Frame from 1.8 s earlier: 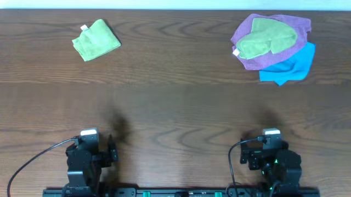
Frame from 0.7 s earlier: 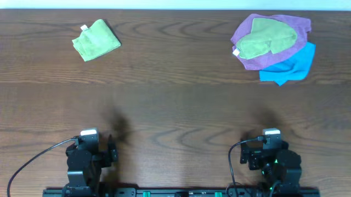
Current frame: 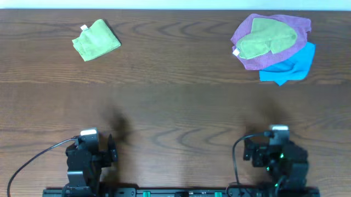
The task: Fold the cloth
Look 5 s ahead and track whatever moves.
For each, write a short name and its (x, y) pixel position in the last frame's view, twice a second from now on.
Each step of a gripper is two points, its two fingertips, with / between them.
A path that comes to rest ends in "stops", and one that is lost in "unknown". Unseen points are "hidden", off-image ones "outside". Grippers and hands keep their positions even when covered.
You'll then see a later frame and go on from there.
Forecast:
green cloth: (267, 38) (267, 38) (267, 38) (267, 38) (267, 38) (266, 38) (264, 39) (258, 46) (235, 72) (188, 99) (162, 118)
robot's right gripper: (246, 136)/(274, 136) (259, 86)/(290, 90) (267, 48)/(295, 56) (265, 33)/(291, 40) (266, 22)/(289, 32) (261, 27)/(280, 38) (269, 35)/(269, 35) (269, 32)/(269, 32) (235, 61)/(235, 61) (185, 91)/(185, 91) (166, 107)/(166, 107)

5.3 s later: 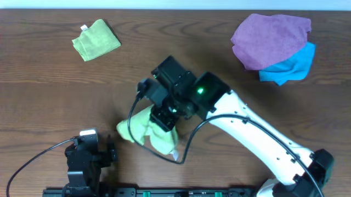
green cloth: (150, 129) (150, 114) (163, 100) (163, 100) (163, 100) (163, 100) (161, 99) (160, 98) (167, 89) (180, 74) (187, 68)
robot's right gripper: (150, 121)/(150, 121) (170, 85)/(188, 74) (198, 85)/(218, 77) (180, 108)/(193, 95) (160, 119)/(171, 103) (155, 110)/(165, 96) (154, 102)/(160, 93) (160, 86)/(160, 86) (182, 57)/(182, 57) (205, 42)/(207, 41) (206, 54)/(225, 45)

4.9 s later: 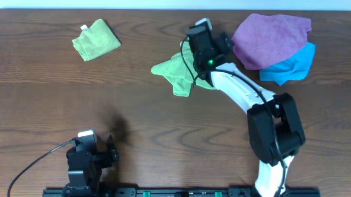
green cloth: (187, 68) (187, 68) (187, 68) (187, 68) (187, 68) (199, 69) (210, 70) (185, 74) (152, 88) (166, 84) (170, 70)
robot's left gripper: (84, 141)/(111, 136) (88, 139)/(114, 134) (89, 139)/(115, 134) (90, 138)/(116, 134) (90, 138)/(116, 134) (92, 137)/(118, 134) (101, 135)/(125, 133) stops
robot's right gripper: (207, 45)/(226, 37) (211, 66)/(230, 66) (208, 69)/(226, 70) (208, 74)/(221, 72) (213, 74)/(213, 74) (220, 52)/(220, 52) (222, 48)/(222, 48) (170, 60)/(170, 60) (151, 67)/(151, 67) (155, 63)/(155, 63) (174, 43)/(174, 43)

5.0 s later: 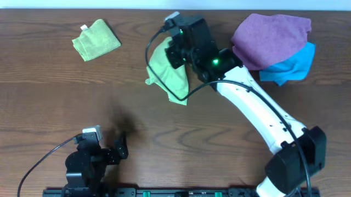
green cloth: (170, 70) (185, 69) (193, 68) (193, 68) (193, 68) (193, 68) (193, 68) (193, 68) (194, 68) (195, 69) (197, 71)
robot's left gripper: (101, 133)/(125, 132) (100, 133)/(124, 132) (100, 133)/(124, 132) (103, 133)/(124, 129) (103, 132)/(124, 129) (103, 132)/(124, 129) (103, 132)/(124, 129) (103, 132)/(124, 129) (103, 132)/(124, 129) (102, 132)/(124, 129) (97, 129)/(120, 124)
robot's right gripper: (174, 43)/(174, 43) (201, 41)/(224, 34) (161, 70)/(178, 63) (178, 87)/(192, 77) (172, 100)/(182, 86) (171, 93)/(180, 81) (158, 74)/(168, 63) (156, 75)/(166, 66) (161, 66)/(169, 60) (167, 58)/(167, 58) (187, 65)/(187, 65)

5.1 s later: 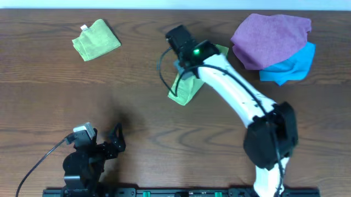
green cloth: (197, 72) (200, 77) (203, 86) (203, 88) (203, 88) (203, 88) (203, 88) (203, 88) (203, 88) (202, 86) (189, 85)
robot's left gripper: (97, 129)/(120, 124) (107, 132)/(125, 126) (123, 131)/(137, 121) (140, 121)/(153, 110) (153, 107)/(166, 99) (156, 104)/(170, 96) (163, 105)/(177, 96) (171, 103)/(184, 94) (176, 102)/(182, 98) (172, 96)/(172, 96) (158, 97)/(158, 97)
robot's right gripper: (194, 66)/(194, 66) (218, 92)/(218, 92) (225, 109)/(225, 109) (223, 109)/(223, 109) (221, 108)/(221, 108) (220, 107)/(220, 107) (219, 107)/(219, 107) (219, 108)/(219, 108) (219, 108)/(219, 108) (216, 104)/(216, 104) (215, 106)/(217, 106)

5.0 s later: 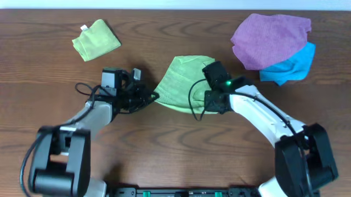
green cloth: (189, 85) (184, 95) (184, 95) (184, 95) (184, 95) (184, 95) (184, 95) (184, 95) (182, 90) (178, 83) (177, 80)
robot's left gripper: (158, 97)/(158, 97) (157, 103)/(157, 103) (157, 103)/(157, 103) (157, 104)/(157, 104) (157, 104)/(157, 104) (157, 104)/(157, 104) (157, 104)/(157, 104) (156, 104)/(157, 104) (158, 101)/(158, 101) (153, 84)/(153, 84) (149, 66)/(149, 66)
robot's right gripper: (215, 106)/(217, 106) (213, 107)/(222, 106) (206, 112)/(214, 109) (212, 119)/(222, 122) (208, 119)/(216, 123) (209, 117)/(216, 122) (208, 117)/(215, 122) (212, 124)/(215, 127) (213, 123)/(213, 123) (216, 96)/(216, 96) (218, 72)/(218, 72)

